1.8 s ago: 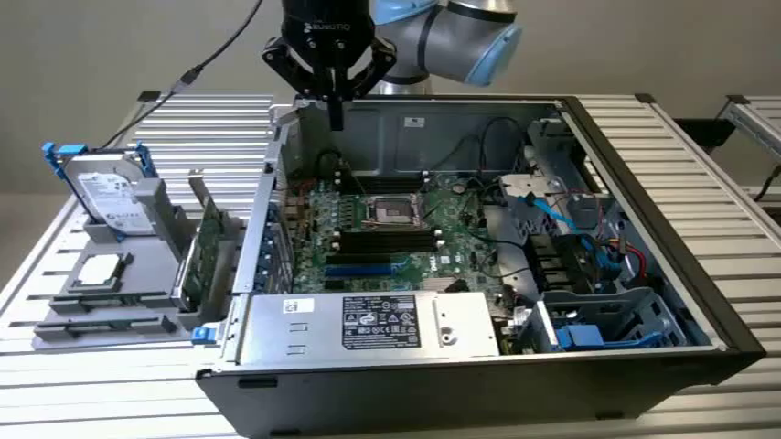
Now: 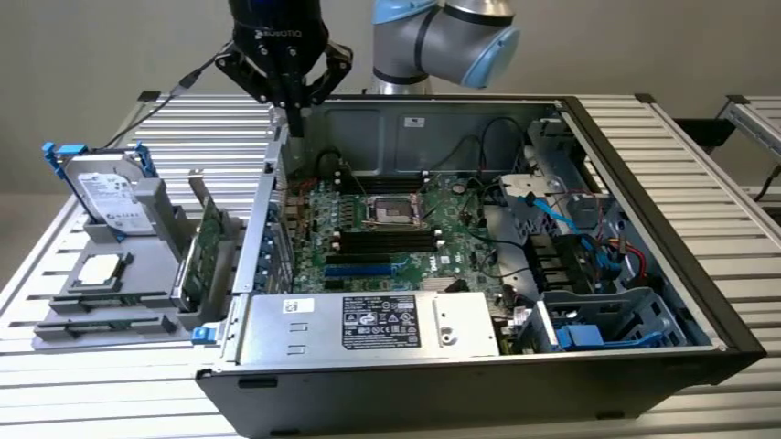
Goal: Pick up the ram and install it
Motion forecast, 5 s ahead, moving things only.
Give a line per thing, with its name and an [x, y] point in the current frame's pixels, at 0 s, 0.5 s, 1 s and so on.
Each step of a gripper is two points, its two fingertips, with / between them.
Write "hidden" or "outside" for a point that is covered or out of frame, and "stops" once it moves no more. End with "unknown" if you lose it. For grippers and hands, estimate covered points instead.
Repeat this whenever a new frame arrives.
gripper: [299, 131]/[298, 131] [278, 135]/[278, 135] [266, 138]/[265, 138] [255, 142]/[254, 142] [246, 146]/[245, 146] [235, 149]/[234, 149] [219, 153]/[218, 153] [198, 157]/[198, 157] [177, 161]/[177, 161] [157, 164]/[156, 164] [140, 166]/[139, 166]

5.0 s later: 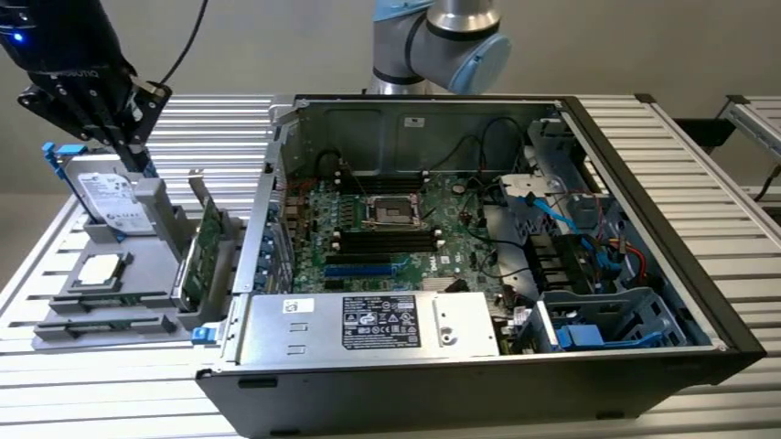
gripper: [140, 166]/[139, 166] [132, 169]/[131, 169] [123, 173]/[123, 173] [114, 178]/[114, 178] [107, 183]/[106, 183] [100, 187]/[99, 187] [93, 192]/[93, 192] [88, 197]/[87, 197] [80, 208]/[79, 208] [71, 220]/[71, 220] [69, 221]/[68, 221]

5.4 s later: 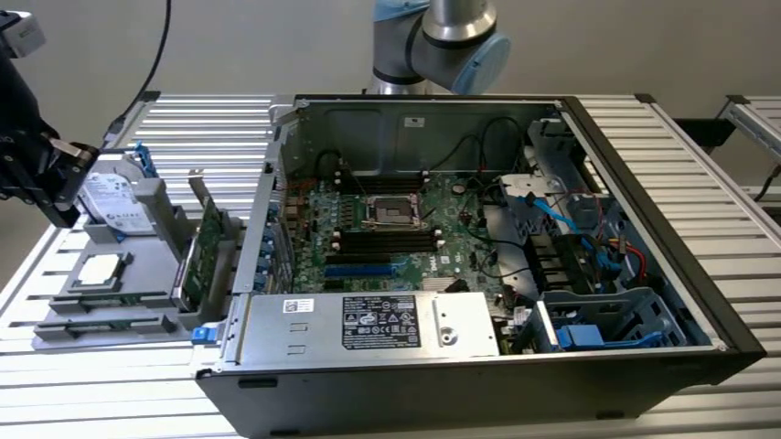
gripper: [69, 221]/[68, 221] [69, 221]/[69, 221] [70, 221]/[70, 221] [70, 222]/[69, 222] [69, 223]/[68, 223] [68, 224]/[68, 224] [68, 225]/[67, 225] [68, 227]/[67, 227] [69, 229]/[68, 229] [70, 233]/[70, 233] [73, 237]/[72, 237]

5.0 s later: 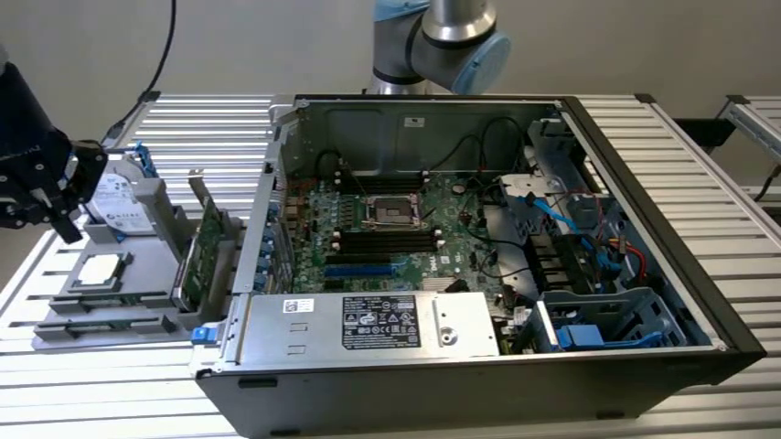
gripper: [73, 237]/[72, 237] [75, 240]/[74, 241] [77, 244]/[76, 245] [79, 248]/[79, 249] [80, 250]/[80, 251] [80, 251]/[80, 252] [81, 252]/[80, 253] stops

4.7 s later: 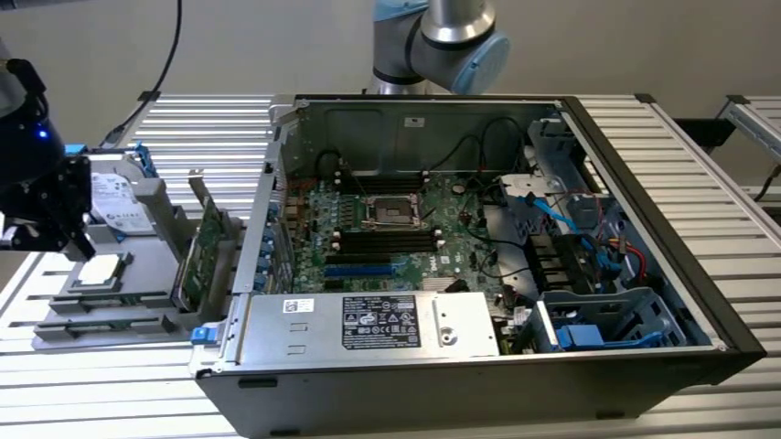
gripper: [83, 257]/[83, 258] [83, 258]/[83, 259] [81, 259]/[80, 260] [84, 253]/[76, 268] [80, 260]/[71, 275] [78, 269]/[70, 284] [82, 274]/[74, 289] [86, 279]/[78, 294] [90, 284]/[83, 299] [93, 289]/[87, 304] [97, 295]/[90, 310]

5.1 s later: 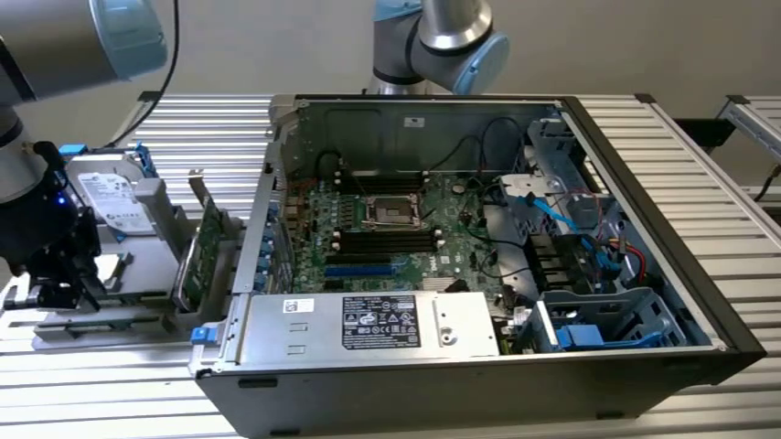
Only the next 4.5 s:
gripper: [97, 296]/[91, 311] [100, 302]/[94, 316] [103, 308]/[97, 323] [105, 315]/[100, 330] [109, 318]/[104, 333] [112, 318]/[106, 333] [112, 318]/[107, 332] [113, 318]/[108, 332] stops

